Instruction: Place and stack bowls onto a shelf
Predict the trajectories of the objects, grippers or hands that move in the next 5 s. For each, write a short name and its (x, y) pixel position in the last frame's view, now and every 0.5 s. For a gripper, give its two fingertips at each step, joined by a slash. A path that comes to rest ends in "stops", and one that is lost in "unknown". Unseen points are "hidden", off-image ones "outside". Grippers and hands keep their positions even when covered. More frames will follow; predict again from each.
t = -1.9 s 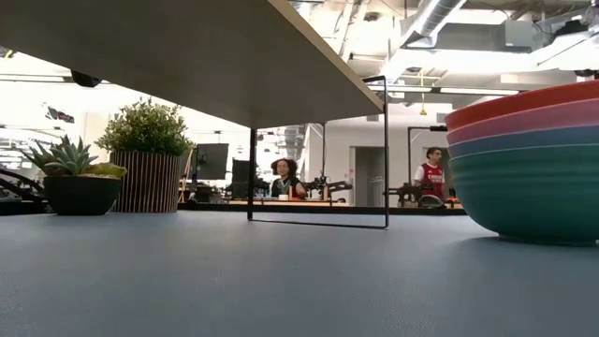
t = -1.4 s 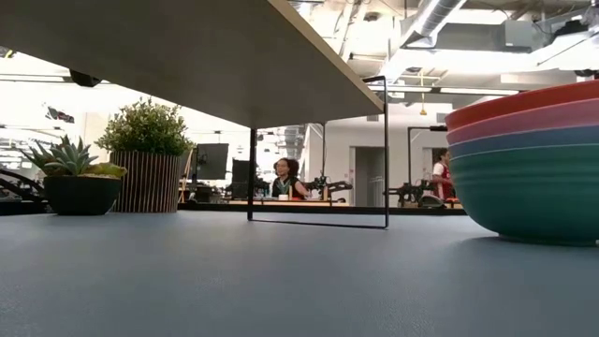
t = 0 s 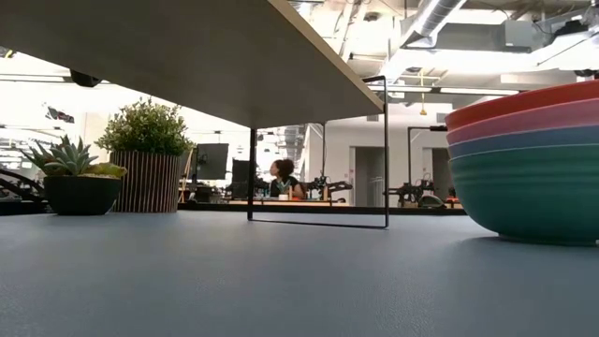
red bowl: (540, 142) (540, 142) (540, 142) (540, 142) (540, 142) (540, 142) (540, 142) (540, 142) (540, 141) (539, 139) (523, 93)
robot's right gripper: outside outside outside outside outside outside (536, 15)/(543, 31) (559, 78)/(577, 81) (545, 120)/(561, 121) (543, 130)/(549, 131) (539, 110)/(540, 110)

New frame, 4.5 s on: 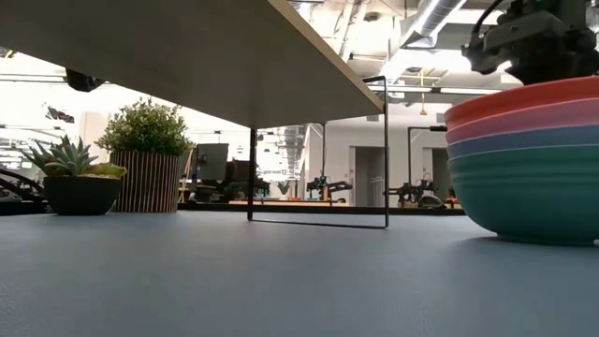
red bowl: (539, 139) (523, 93) (468, 36) (365, 8) (317, 19) (310, 31) (307, 33) stops
robot's left gripper: (159, 23)/(158, 3) (159, 24)/(159, 4) (159, 25)/(159, 5) (159, 25)/(159, 5) (159, 24)/(158, 4) (158, 30)/(158, 10) (158, 31)/(158, 11) (158, 32)/(158, 13) (158, 35)/(158, 16) (158, 39)/(158, 20) (158, 39)/(158, 20)
robot's right gripper: (543, 130)/(549, 131) (539, 110)/(540, 110) (510, 42)/(511, 43) (389, 6)/(390, 7) (336, 43)/(337, 44) (329, 62)/(333, 66) (320, 51)/(329, 61) (365, 11)/(379, 27) (444, 39)/(459, 46) (549, 120)/(570, 120) (567, 132)/(587, 132)

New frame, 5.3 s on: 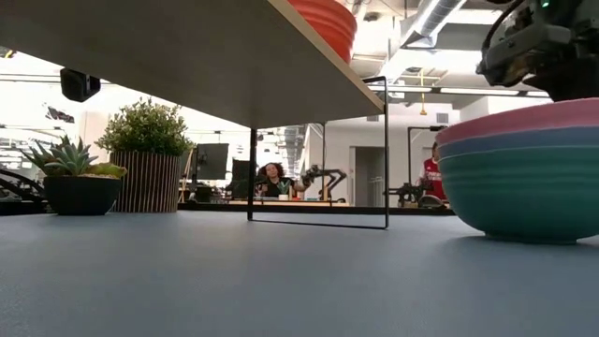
pink bowl: (531, 157) (526, 103) (466, 19) (387, 3) (342, 2) (317, 8) (313, 19) stops
robot's right gripper: (588, 139)/(594, 139) (569, 100)/(570, 101) (506, 40)/(507, 41) outside outside (344, 31)/(345, 32) (339, 33)/(346, 41) (346, 9)/(358, 25) (460, 28)/(474, 34) (582, 106)/outside (586, 135)/outside

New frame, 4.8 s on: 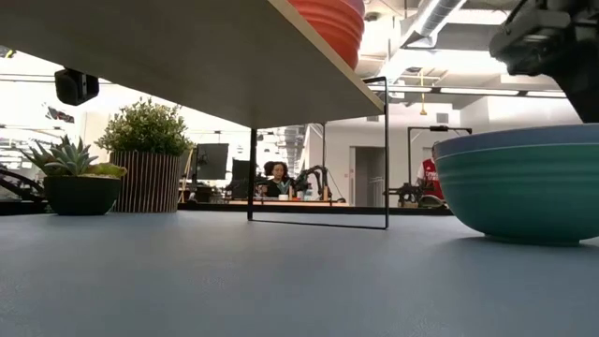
red bowl: (311, 36) (311, 36) (311, 36) (311, 36) (311, 36) (311, 36) (311, 35) (312, 35) (319, 34) (324, 33) (324, 33)
pink bowl: (312, 22) (312, 22) (312, 22) (312, 22) (312, 22) (312, 22) (312, 22) (312, 22) (319, 19) (324, 17) (324, 17)
blue bowl: (530, 176) (530, 176) (533, 148) (536, 121) (502, 65) (438, 4) (362, 0) (335, 0) hidden hidden hidden
green bowl: (530, 192) (530, 192) (531, 182) (533, 172) (532, 178) (530, 192) stops
robot's right gripper: (595, 124)/outside (591, 150)/outside outside (583, 96)/(585, 96) (585, 89)/(587, 90) outside outside (371, 6)/(371, 7) (365, 7)/(371, 13) (347, 9)/(353, 16) (390, 13)/(396, 17)

